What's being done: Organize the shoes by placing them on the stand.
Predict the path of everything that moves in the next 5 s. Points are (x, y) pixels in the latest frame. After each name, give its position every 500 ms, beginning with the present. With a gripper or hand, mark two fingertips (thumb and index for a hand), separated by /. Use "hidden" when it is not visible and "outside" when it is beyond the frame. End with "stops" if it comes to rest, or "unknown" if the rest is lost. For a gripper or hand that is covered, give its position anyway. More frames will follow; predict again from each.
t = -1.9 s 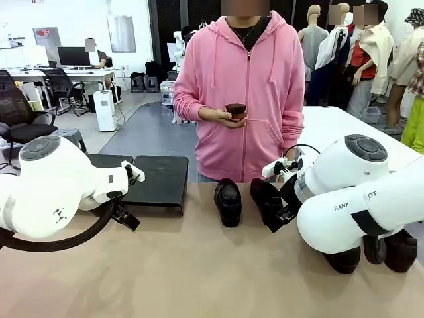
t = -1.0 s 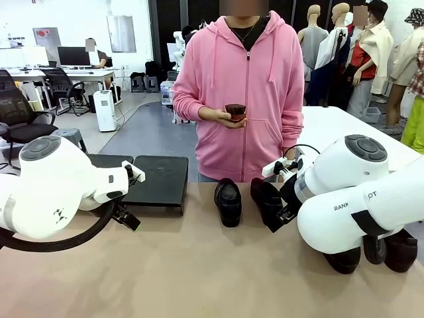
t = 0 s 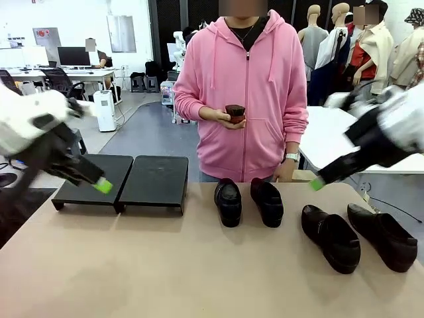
black leather shoe: (332, 238) (332, 238) (332, 238) (327, 223) (302, 170) (284, 159) (265, 147) (259, 143) (270, 151) (282, 159) (315, 194)
wooden shoe brush: (235, 114) (238, 115) (238, 119) (236, 120) (234, 119) (235, 121) (237, 123) (236, 122) (230, 118) (225, 113) (226, 114)
hand on the left: (230, 118)/(245, 121) (233, 119)/(247, 123) (231, 123)/(246, 127) (229, 124)/(244, 129) (228, 123)/(240, 128) (235, 121)/(240, 128) (243, 120)/(240, 128) (243, 117)/(239, 127) (233, 113)/(236, 123) (223, 110)/(232, 118) (222, 110)/(233, 120)
hand on the right: (274, 180)/(281, 187) (293, 165)/(292, 178) (341, 206)/(354, 228) (337, 216)/(355, 231) (315, 159)/(328, 176) (295, 146)/(306, 162) (275, 134)/(284, 149) (269, 130)/(276, 144) (281, 137)/(290, 154) (293, 145)/(303, 164) (329, 185)/(342, 204)
robot's left gripper: (104, 189)/(79, 182) (22, 179)/outside (46, 182)/(21, 177) stops
robot's right gripper: (341, 177)/(316, 184) outside/(413, 159) outside/(401, 162) (387, 162)/(356, 166) outside outside (319, 150)/(289, 151) (354, 139)/(324, 137) outside (357, 160)/(328, 159) outside/(411, 112)

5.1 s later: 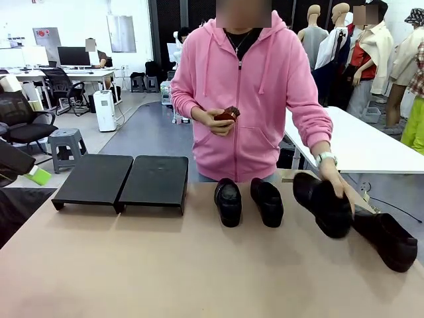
black leather shoe: (325, 205) (337, 241) stops
hand on the left: (223, 111)/(234, 121) (227, 116)/(235, 127) (229, 114)/(238, 125) (227, 111)/(235, 121) (225, 107)/(233, 117) (222, 106)/(231, 115) (220, 105)/(230, 114) (219, 105)/(230, 114) (227, 108)/(234, 117) (232, 112)/(239, 120) (232, 114)/(240, 123)
hand on the right: (340, 197)/(352, 216) (355, 237)/(366, 256) (352, 208)/(369, 223) (318, 196)/(330, 208) (284, 185)/(292, 194) (270, 180)/(276, 188) (269, 179)/(275, 187) (268, 179)/(275, 187) (275, 180)/(285, 186) (310, 181)/(328, 182) (352, 184)/(367, 184)
robot's right gripper: outside outside outside (330, 129)/(304, 134) (244, 175)/(216, 179) (249, 175)/(219, 176) (250, 180)/(223, 174) (249, 196)/(224, 191) (254, 208)/(229, 203) (243, 208)/(229, 205) (235, 208)/(234, 208)

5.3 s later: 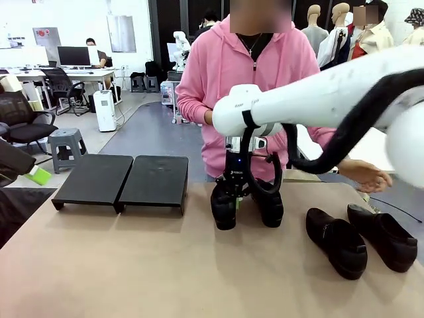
black leather shoe: (224, 204) (242, 231) (222, 239) (187, 249) (151, 259) (142, 262) (151, 260) stops
black leather shoe: (385, 237) (385, 237) (385, 237) (385, 237) (384, 237) (376, 220) (361, 192) hidden (254, 131) (245, 130) (244, 133)
wooden shoe brush: hidden hidden hidden hidden (249, 118) (247, 117) (244, 115) hidden (225, 107) (221, 104) (221, 105)
hand on the left: (232, 116)/(240, 125) (239, 114)/(248, 125) (244, 114)/(253, 125) (245, 114)/(254, 125) (246, 114)/(254, 125) (244, 113)/(253, 123) (241, 112)/(251, 122) (231, 108)/(241, 117) (222, 105)/(234, 112) (217, 101)/(229, 108) (217, 102)/(229, 109)
hand on the right: (378, 186)/(391, 185) (396, 212)/(415, 220) (407, 227)/(420, 244) (408, 230)/(418, 245) (407, 232)/(416, 242) (400, 216)/(409, 225) (388, 186)/(398, 199) outside (271, 124)/(276, 137) (260, 121)/(264, 136) (255, 123)/(258, 146)
robot's right gripper: (235, 208)/(234, 208) (261, 239)/(259, 239) (250, 241)/(248, 241) (174, 273)/(172, 273) (149, 274)/(147, 274) (158, 268)/(155, 268) (173, 264)/(156, 262) (224, 239)/(189, 238) (210, 249)/(172, 258) (189, 254)/(154, 273) (297, 219)/(259, 207)

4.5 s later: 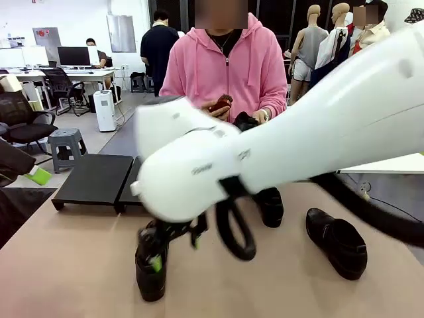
black leather shoe: (245, 130) (244, 133) (253, 134) (262, 136) (282, 138) (286, 140) (272, 137) (272, 135) (273, 133) (273, 128) (272, 127)
wooden shoe brush: (221, 104) (221, 105) (231, 108) (241, 111) (262, 118) (268, 121) (258, 117) (257, 116) (257, 115) (254, 112) (253, 110)
hand on the left: (217, 101)/(229, 108) (217, 102)/(229, 109) (227, 103)/(238, 110) (237, 105)/(248, 112) (272, 115)/(264, 125) (278, 115)/(270, 123) (270, 111)/(262, 118) (267, 109)/(261, 116) (264, 107)/(261, 115) (263, 104)/(261, 112) (263, 104)/(261, 111)
hand on the right: (260, 121)/(264, 136) (255, 123)/(258, 146) (264, 123)/(268, 147) (274, 123)/(278, 148) (293, 125)/(299, 152) (299, 127)/(305, 154) (286, 124)/(291, 152) (284, 121)/(292, 149) (283, 117)/(293, 146) (283, 112)/(294, 141) (283, 112)/(291, 141)
robot's left gripper: (45, 180)/(19, 175) (45, 180)/(19, 175) (45, 180)/(19, 175) (45, 180)/(19, 175) (45, 180)/(19, 175) (45, 181)/(19, 176) (135, 196)/(101, 188) (179, 219)/(146, 223) (180, 226)/(147, 230) (189, 241)/(156, 244) (184, 256)/(151, 259)
robot's right gripper: (189, 254)/(154, 273) (297, 219)/(259, 207) (397, 228)/(371, 195) (396, 236)/(374, 202) (401, 236)/(379, 201) stops

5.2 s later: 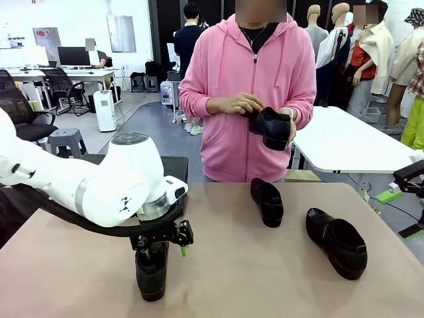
black leather shoe: (152, 260) (152, 260) (151, 259) (125, 237) (84, 221) (43, 205) (49, 189) (68, 172) (79, 164) (80, 167) (81, 171)
hand on the left: (264, 104)/(262, 111) (265, 105)/(264, 111) (265, 103)/(264, 109) (265, 103)/(264, 109) (265, 102)/(264, 108) (266, 101)/(264, 107) (265, 101)/(263, 108) (265, 100)/(263, 108) (263, 100)/(261, 109) (258, 101)/(257, 109) (254, 101)/(252, 110)
robot's left gripper: (185, 253)/(152, 256) (177, 260)/(156, 261) (168, 259)/(164, 259) (140, 235)/(139, 235) (40, 194)/(39, 194) (44, 198)/(42, 197) (61, 177)/(60, 177) (90, 162)/(89, 162) (83, 163)/(82, 163) (87, 169)/(86, 169) (94, 167)/(84, 165)

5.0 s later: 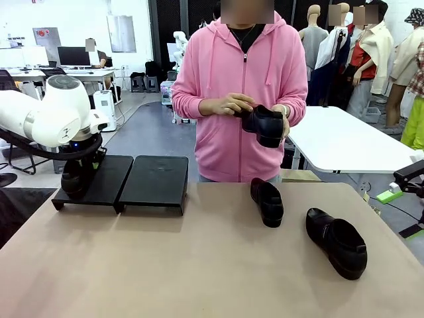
black leather shoe: (264, 125) (260, 124) (259, 123) (259, 122) (259, 121) (259, 121) (264, 121) (272, 123) (278, 123) (290, 126) (311, 142)
wooden shoe brush: (246, 109) (239, 105) (237, 103) (236, 101) (234, 99) (232, 97) (233, 96) (241, 94) (244, 96) stops
hand on the left: (254, 101)/(252, 110) (243, 98)/(242, 107) (241, 97)/(241, 105) (239, 96)/(239, 104) (237, 95)/(238, 103) (235, 94)/(237, 102) (227, 92)/(239, 96) (239, 88)/(248, 95) (243, 91)/(252, 97) stops
hand on the right: (275, 109)/(284, 138) (268, 109)/(280, 136) (268, 108)/(280, 135) (267, 107)/(279, 134) (266, 106)/(279, 132) (266, 105)/(278, 132) (272, 106)/(283, 135) (282, 107)/(291, 136) (288, 108)/(297, 136) (299, 110)/(310, 139) (319, 124)/(337, 152)
robot's left gripper: (94, 167)/(84, 165) (105, 154)/(81, 151) (106, 153)/(80, 151) (107, 154)/(82, 152) (105, 165)/(77, 166) (100, 192)/(74, 209) (91, 185)/(73, 209) (90, 182)/(72, 205) stops
robot's right gripper: (401, 236)/(379, 201) (401, 236)/(379, 201) (401, 236)/(379, 201) (401, 236)/(379, 201) (401, 236)/(379, 201) (401, 236)/(379, 201) (401, 236)/(379, 201) (401, 236)/(379, 201) (401, 236)/(379, 201) (394, 234)/(371, 201) (409, 212)/(375, 191)

